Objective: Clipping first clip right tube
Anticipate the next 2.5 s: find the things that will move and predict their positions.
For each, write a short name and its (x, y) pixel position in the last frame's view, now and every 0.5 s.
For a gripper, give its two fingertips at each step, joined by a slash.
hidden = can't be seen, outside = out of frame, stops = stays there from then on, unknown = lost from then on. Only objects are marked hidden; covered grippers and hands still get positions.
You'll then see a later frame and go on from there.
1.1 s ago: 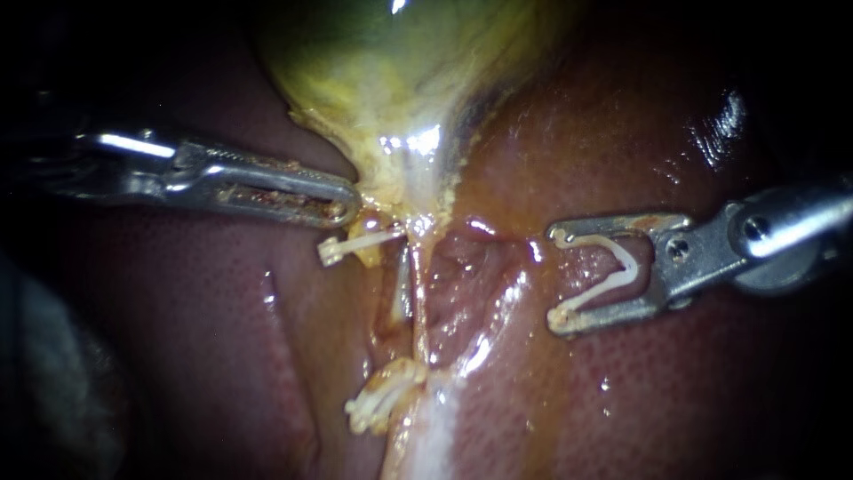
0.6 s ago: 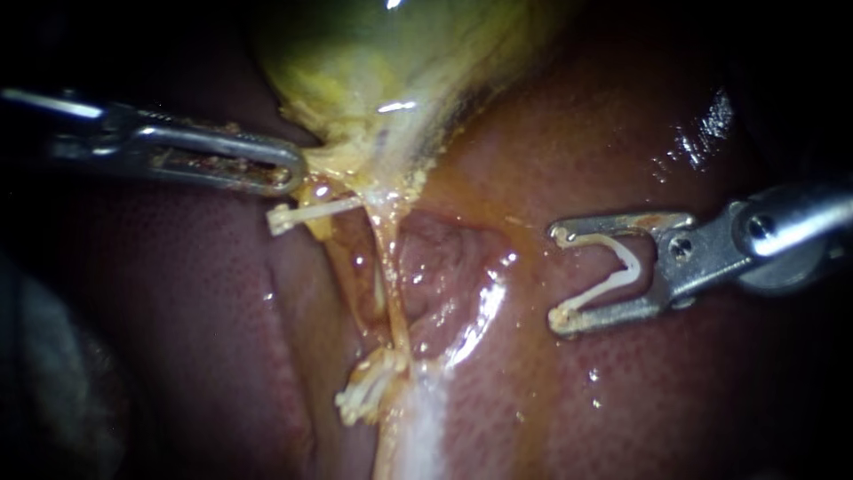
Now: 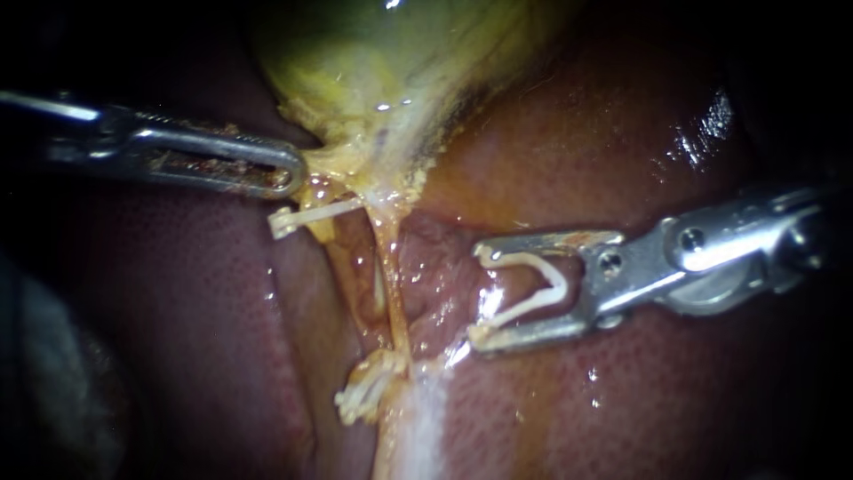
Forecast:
white surgical clip: (521, 291) (417, 315) (400, 343) (395, 404) (389, 409) (400, 402)
thin tissue tube: (393, 287) (388, 287) (377, 292) (384, 309) (382, 315) (394, 315)
right gripper: (476, 249)/(471, 340) (384, 281)/(368, 360) (361, 305)/(349, 385) (349, 365)/(343, 449) (341, 384)/(336, 445) (348, 394)/(344, 424)

